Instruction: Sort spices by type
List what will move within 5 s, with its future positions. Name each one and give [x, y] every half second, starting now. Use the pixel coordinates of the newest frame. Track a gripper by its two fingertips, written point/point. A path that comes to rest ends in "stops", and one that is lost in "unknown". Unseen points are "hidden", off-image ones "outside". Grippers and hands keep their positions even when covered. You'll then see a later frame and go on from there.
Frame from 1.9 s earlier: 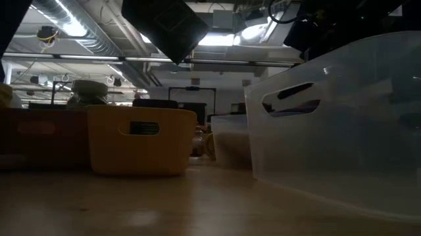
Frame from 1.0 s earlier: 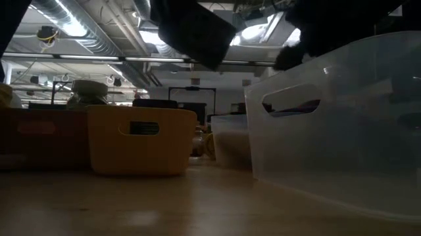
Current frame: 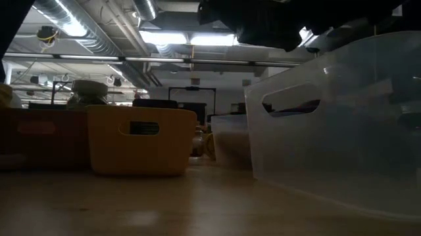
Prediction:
black rectangular spice tin: [266, 24] [268, 25] [264, 12] [266, 1] hidden hidden [289, 1] hidden hidden hidden [210, 12]
robot's left gripper: [244, 34]/[250, 25] [243, 36]/[250, 24] [247, 45]/[254, 33] [245, 16]/[250, 4] outside outside outside outside outside outside [239, 1]/outside
robot's right gripper: [273, 12]/[258, 35] [270, 18]/[262, 29] [269, 8]/[264, 18] outside outside outside outside outside outside outside outside

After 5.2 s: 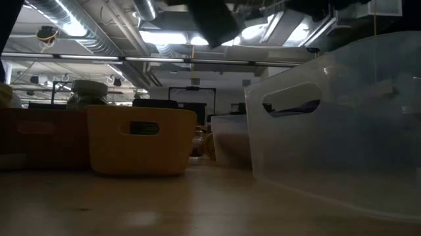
black rectangular spice tin: [210, 12] [185, 31] [161, 72] [154, 95] [147, 117] [145, 127] stops
robot's left gripper: [202, 15]/[205, 7] [176, 34]/[178, 25] [157, 61]/[156, 54] [148, 92]/[144, 87] [139, 110]/[132, 107] [152, 98]/[146, 93] [168, 60]/[166, 50] [193, 55]/[196, 48] [185, 92]/[187, 89] [192, 104]/[194, 101] [192, 111]/[194, 108]
robot's right gripper: outside/[286, 5] [308, 23]/[297, 37] [308, 24]/[297, 37] [309, 26]/[298, 39] [309, 26]/[298, 39] [309, 26]/[298, 39] [309, 27]/[298, 39] [311, 25]/[299, 39] [313, 29]/[301, 43] [313, 29]/[301, 42] [315, 32]/[302, 45]

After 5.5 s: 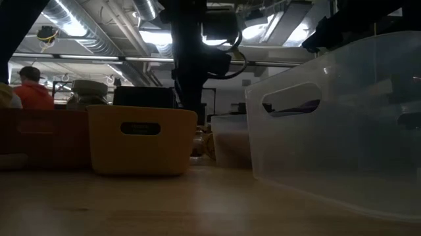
glass spice jar with white label: [196, 142] [196, 142] [196, 142] [195, 142] [195, 142] [195, 142] [195, 142] [194, 139] [202, 125] [238, 113] [273, 101]
robot's left gripper: [193, 118]/[195, 116] [195, 118]/[198, 116] [194, 122]/[199, 120] [194, 136]/[198, 136] [195, 136]/[198, 136] [194, 136]/[200, 136] [194, 136]/[199, 136] [193, 145]/[198, 146] [200, 120]/[204, 118] [276, 45]/[283, 30] [312, 83]/[323, 65]

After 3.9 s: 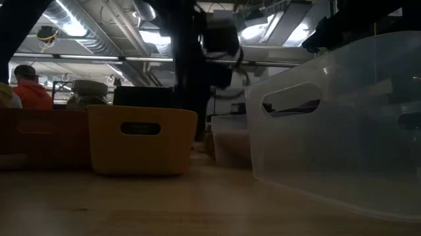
glass spice jar with white label: [195, 127] [230, 115] [266, 103] [292, 97] [277, 114] [262, 131] [250, 144] stops
large translucent plastic bin: [342, 128] [342, 128] [342, 128] [340, 128] [330, 128] [320, 128] [312, 128] stops
robot's left gripper: [197, 132]/[200, 131] [261, 58]/[267, 47] [312, 64]/[324, 42] [290, 110]/[297, 94] [272, 120]/[274, 106] [246, 130]/[243, 121] [252, 129]/[247, 119] [269, 91]/[264, 73] [197, 85]/[190, 74] [182, 103]/[180, 96] [167, 130]/[163, 126]
robot's right gripper: [315, 33]/[303, 46] [313, 34]/[302, 46] [314, 35]/[303, 48] [316, 40]/[306, 52] [316, 40]/[305, 52] [316, 40]/[305, 52] [316, 40]/[305, 52] [316, 40]/[305, 52] [319, 43]/[307, 55] stops

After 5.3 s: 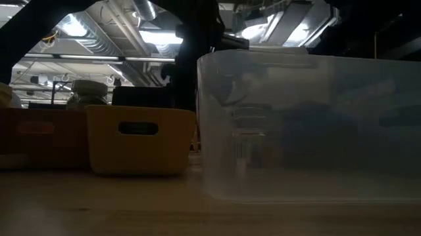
glass jar of yellow-brown spice: hidden hidden hidden hidden hidden [214, 90] [226, 47] [255, 43] [263, 70] [258, 117] [255, 142]
robot's left gripper: [174, 138]/[169, 134] [183, 140]/[180, 137] [181, 139]/[182, 137] [171, 150]/[173, 150] [176, 148]/[177, 147] [210, 104]/[213, 98] [231, 66]/[233, 46] [271, 26]/outside [254, 112]/[266, 90] [256, 119]/[264, 100] [264, 112]/[275, 90]

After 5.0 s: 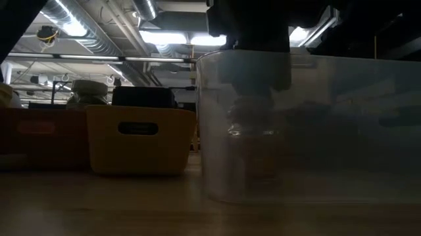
dark red spice tin: hidden hidden hidden hidden hidden hidden hidden hidden hidden [352, 38] [339, 29]
robot's left gripper: [264, 112]/[275, 90] [274, 38]/[276, 20] [267, 63]/[265, 57] [263, 69]/[261, 65] [267, 64]/[264, 59] [271, 60]/[267, 53] [271, 60]/[267, 53] [271, 60]/[267, 53] [281, 54]/[278, 47] [309, 28]/[308, 21] [315, 21]/[317, 11]
robot's right gripper: [320, 46]/[309, 58] [347, 33]/[333, 58] [382, 55]/[385, 83] outside outside outside outside outside outside [383, 50]/[377, 61] [347, 37]/[340, 45]

